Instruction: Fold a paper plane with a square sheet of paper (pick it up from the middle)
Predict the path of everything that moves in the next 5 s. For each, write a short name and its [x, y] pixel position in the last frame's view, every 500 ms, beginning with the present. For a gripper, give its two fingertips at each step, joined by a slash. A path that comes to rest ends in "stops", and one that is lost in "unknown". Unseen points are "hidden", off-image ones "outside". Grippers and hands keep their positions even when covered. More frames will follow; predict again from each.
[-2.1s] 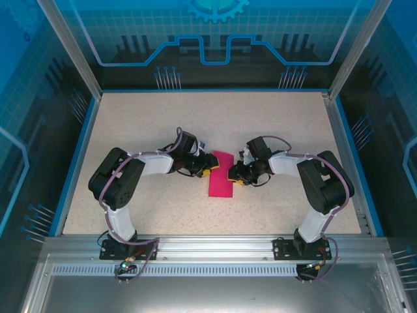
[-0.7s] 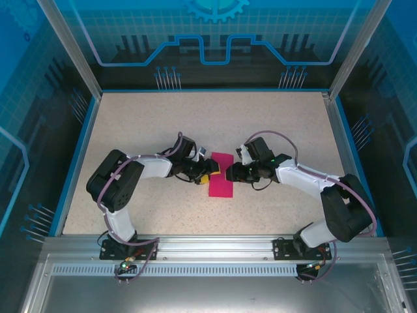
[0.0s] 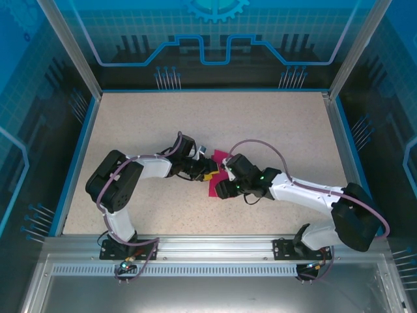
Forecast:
robot's left gripper: [215, 175]/[219, 172] [215, 175]/[219, 172] [215, 176]/[219, 172] [215, 176]/[219, 173] [208, 175]/[216, 169] [204, 172]/[212, 167] [208, 177]/[216, 172] [209, 179]/[217, 175] [210, 181]/[217, 177] [212, 180]/[218, 177] [214, 181]/[216, 179]
robot's right gripper: [219, 190]/[229, 186] [207, 197]/[219, 188] [209, 196]/[218, 188] [215, 191]/[218, 189] [219, 188]/[220, 187] [224, 185]/[226, 184] [229, 182]/[230, 182] [229, 179]/[231, 179] stops

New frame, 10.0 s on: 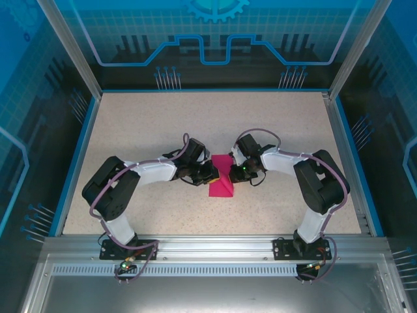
robot's right gripper: [232, 180]/[234, 180] [232, 180]/[234, 180] [232, 180]/[234, 180] [232, 180]/[234, 180] [231, 179]/[235, 179] [225, 183]/[227, 183] [224, 188]/[225, 188] [226, 189]/[227, 189] [228, 191]/[229, 191] [228, 193]/[230, 193] [230, 194]/[232, 194]

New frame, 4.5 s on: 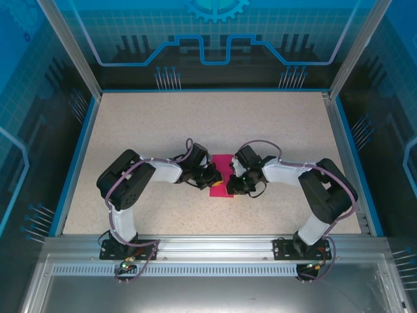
robot's left gripper: [222, 182]/[222, 182] [222, 182]/[222, 182] [222, 182]/[222, 182] [222, 182]/[222, 182] [222, 182]/[222, 182] [222, 181]/[225, 179] [223, 178]/[226, 177] [219, 175]/[221, 174] [215, 173]/[217, 171] [211, 167]/[214, 165] [223, 173]/[226, 171]
robot's right gripper: [228, 193]/[230, 193] [230, 194]/[232, 194] [232, 195]/[234, 196] [236, 198]/[238, 198] [225, 189]/[227, 190] [229, 192]/[230, 192] stops

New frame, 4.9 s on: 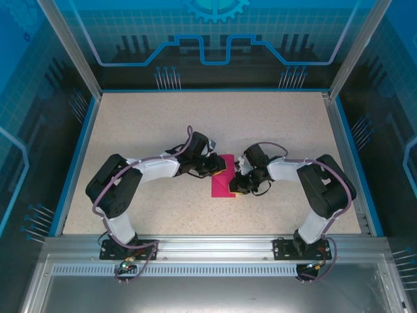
robot's left gripper: [223, 170]/[226, 168] [219, 178]/[221, 177] stops
robot's right gripper: [230, 192]/[231, 192] [230, 191]/[232, 192] [222, 183]/[224, 183] [224, 186]/[225, 186] [222, 188]/[224, 188] [225, 192]/[227, 192] [229, 195]/[231, 195] [233, 195]/[235, 196] [230, 186]/[231, 187] [228, 190]/[230, 190] [232, 195]/[234, 196]

